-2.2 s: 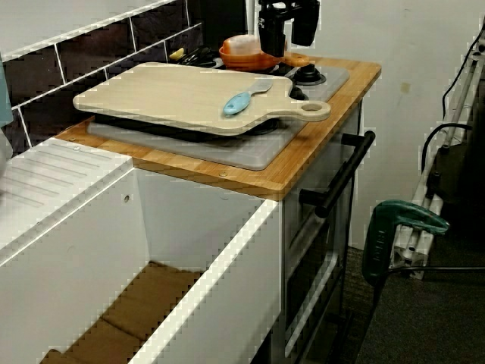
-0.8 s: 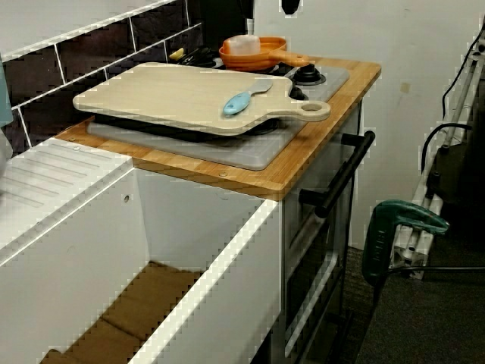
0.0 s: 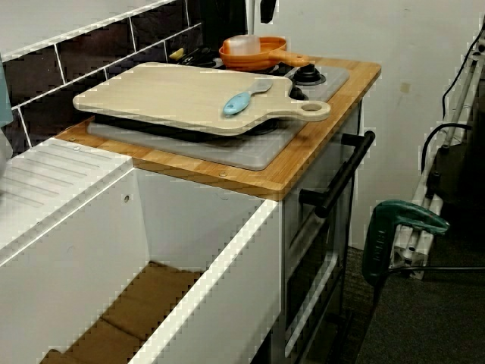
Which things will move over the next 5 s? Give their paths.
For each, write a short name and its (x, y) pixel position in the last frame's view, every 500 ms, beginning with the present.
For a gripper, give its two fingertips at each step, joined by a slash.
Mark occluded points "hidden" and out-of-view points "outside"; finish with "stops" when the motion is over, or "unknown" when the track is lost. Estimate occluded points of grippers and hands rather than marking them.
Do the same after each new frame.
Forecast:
salmon sushi toy: (242, 46) (242, 46) (241, 46) (240, 46) (242, 46) (243, 46) (243, 46) (243, 46) (243, 46) (247, 46) (252, 45)
black robot gripper: (220, 23)/(265, 23) (220, 28)/(264, 28) (219, 38)/(264, 35) (218, 48)/(264, 42) (223, 45)/(268, 41) (228, 39)/(271, 38) (230, 33)/(272, 33) (225, 37)/(267, 36) (220, 41)/(262, 39) (224, 46)/(263, 46) (233, 53)/(269, 55)

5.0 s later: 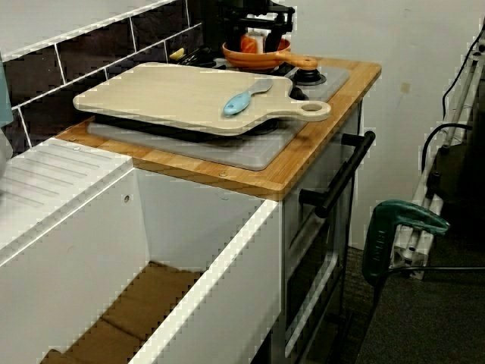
salmon sushi toy: (252, 45) (251, 44) (242, 36) (232, 26) (221, 25) (210, 39) (199, 52) (191, 64) (191, 70) (190, 75) (190, 79)
black robot gripper: (233, 53)/(269, 55) (234, 52)/(268, 54) (226, 45)/(259, 47) (217, 36)/(248, 38) (206, 36)/(237, 37) (194, 51)/(226, 47) (183, 66)/(215, 57) (174, 78)/(207, 66) (177, 80)/(214, 67) (181, 82)/(221, 69) (186, 80)/(230, 68)

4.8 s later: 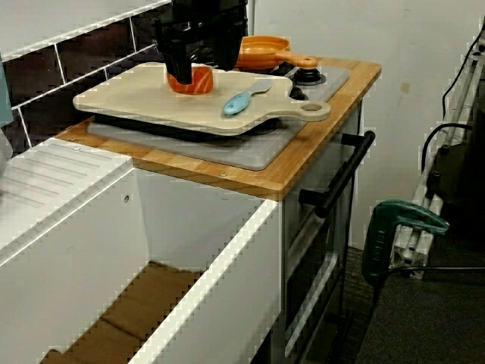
black robot gripper: (183, 83)/(225, 70) (192, 74)/(238, 66) (201, 65)/(252, 62) (205, 61)/(257, 60) (209, 67)/(260, 67) (213, 75)/(264, 77) (218, 82)/(268, 86) (217, 89)/(267, 93) (216, 95)/(267, 99) (216, 100)/(266, 105) (216, 105)/(266, 111)

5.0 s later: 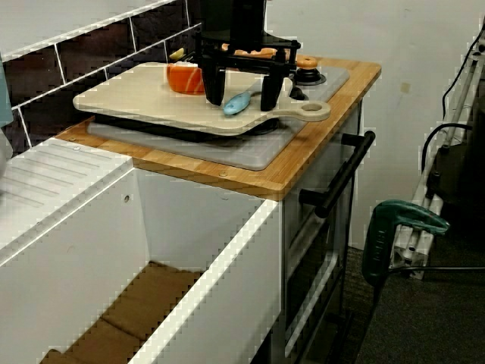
blue-handled toy knife: (246, 97) (245, 91) (244, 86) (243, 80) (232, 68) (219, 57) (212, 60) (204, 62) (197, 65) (199, 70) (201, 75)
black robot gripper: (216, 105)/(266, 111) (220, 101)/(263, 105) (224, 97)/(260, 99) (228, 93)/(257, 94) (217, 79)/(246, 80) (205, 66)/(233, 69) (201, 68)/(228, 73) (197, 70)/(222, 76) (193, 72)/(217, 80) (195, 77)/(219, 85) (197, 82)/(221, 91)

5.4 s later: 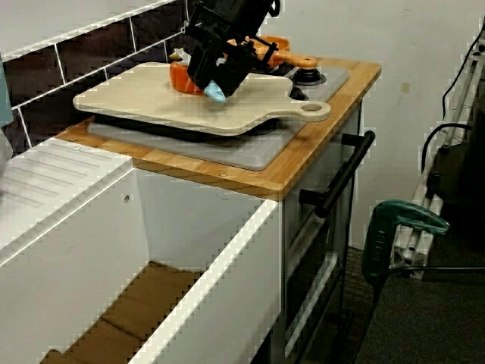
blue-handled toy knife: (202, 79) (205, 80) (212, 77) (220, 72) (229, 67) (238, 75) (245, 85) (245, 88) stops
black robot gripper: (199, 86)/(222, 96) (200, 88)/(225, 96) (205, 83)/(230, 91) (211, 78)/(237, 84) (217, 72)/(243, 78) (227, 79)/(252, 84) (231, 89)/(260, 93) (223, 90)/(261, 93) (214, 92)/(262, 93) (208, 83)/(253, 81) (202, 75)/(244, 68)

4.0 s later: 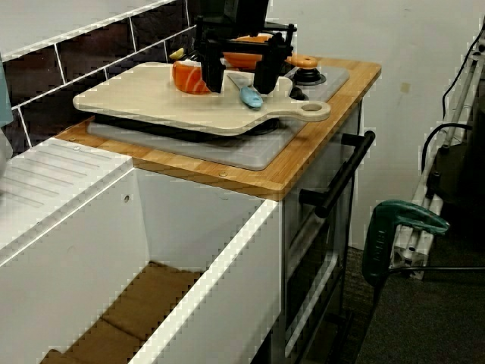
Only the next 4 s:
salmon sushi toy: (193, 77) (193, 77) (193, 77) (193, 77) (193, 77) (194, 77) (196, 77) (197, 77) (206, 63)
black robot gripper: (214, 92)/(262, 93) (208, 83)/(253, 81) (202, 75)/(244, 68) (194, 70)/(233, 61) (185, 67)/(222, 58) (183, 77)/(220, 67) (181, 86)/(218, 77) (184, 86)/(217, 77) (194, 71)/(224, 64)

